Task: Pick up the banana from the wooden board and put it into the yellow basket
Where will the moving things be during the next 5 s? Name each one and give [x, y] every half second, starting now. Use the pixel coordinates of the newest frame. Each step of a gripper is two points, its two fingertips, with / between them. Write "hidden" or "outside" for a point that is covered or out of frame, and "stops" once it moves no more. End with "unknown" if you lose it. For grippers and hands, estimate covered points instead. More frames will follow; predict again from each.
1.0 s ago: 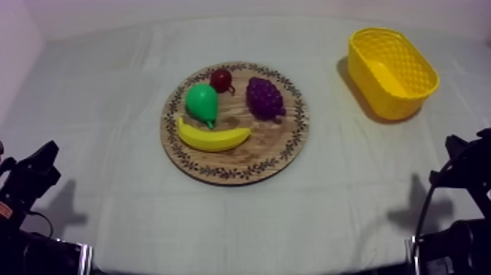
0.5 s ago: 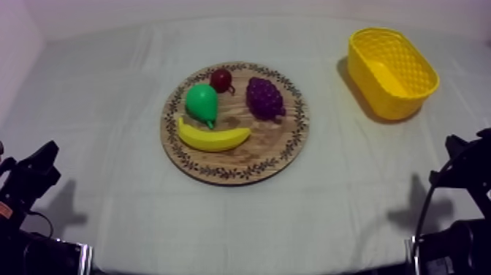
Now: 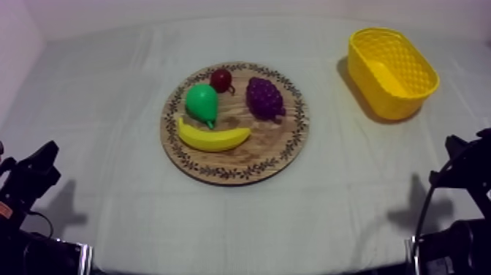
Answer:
yellow toy banana: [213, 138] [213, 138] [213, 138] [213, 138] [213, 138] [213, 138] [213, 138] [213, 138] [213, 138] [218, 134] [237, 116]
robot's right gripper: [450, 140]/[450, 140] [447, 135]/[448, 135] [450, 70]/[451, 70] [414, 2]/[416, 2] [340, 12]/[342, 10] [278, 77]/[279, 72] [245, 138]/[252, 101] [219, 156]/[226, 113] [205, 166]/[213, 128] [207, 157]/[213, 133] [231, 130]/[235, 115]

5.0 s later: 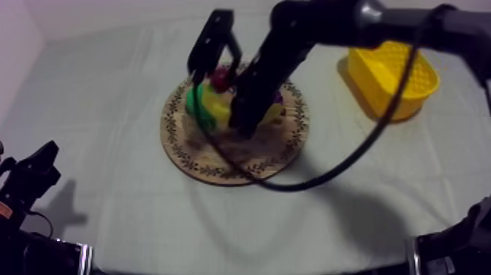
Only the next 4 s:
yellow toy banana: [239, 114] [341, 38] [396, 31] [392, 65] [383, 81] stops
robot's right gripper: [234, 125]/[238, 110] [326, 23]/[335, 12] [392, 31]/[402, 26] [391, 48]/[410, 42] [419, 36]/[440, 33] [458, 35]/[461, 35] [444, 111]/[444, 111] [437, 143]/[438, 143] [445, 142]/[446, 142]

